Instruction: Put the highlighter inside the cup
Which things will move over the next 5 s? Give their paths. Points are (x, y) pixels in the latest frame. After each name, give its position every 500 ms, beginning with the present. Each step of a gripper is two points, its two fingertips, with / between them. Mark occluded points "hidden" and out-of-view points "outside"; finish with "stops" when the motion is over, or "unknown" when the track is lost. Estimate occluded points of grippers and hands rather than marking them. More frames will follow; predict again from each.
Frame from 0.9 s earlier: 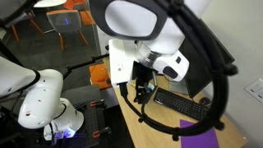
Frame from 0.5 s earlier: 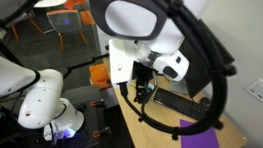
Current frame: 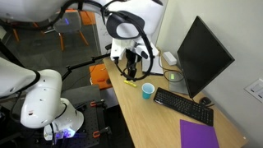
yellow highlighter: (130, 83) (130, 83) (130, 83) (130, 83) (130, 83) (131, 82) (133, 79) (142, 78) (152, 78) (154, 78) (152, 80)
gripper: (129, 80)/(128, 67) (125, 82)/(127, 72) (126, 85)/(128, 77) (128, 85)/(131, 78) (131, 85)/(133, 80) (133, 84)/(134, 83) (136, 80)/(136, 79) (143, 77)/(144, 76) (154, 79)/(155, 77) (156, 78)/(157, 76) (153, 80)/(154, 79)

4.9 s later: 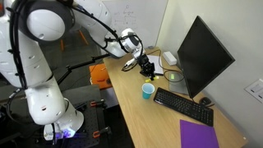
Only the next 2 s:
yellow highlighter: (152, 79) (152, 82) (152, 86) (150, 88) (149, 90)
gripper: (153, 80)/(154, 78) (153, 83)/(155, 82) (152, 86)/(153, 85) (150, 88)/(152, 86) (148, 88)/(153, 83)

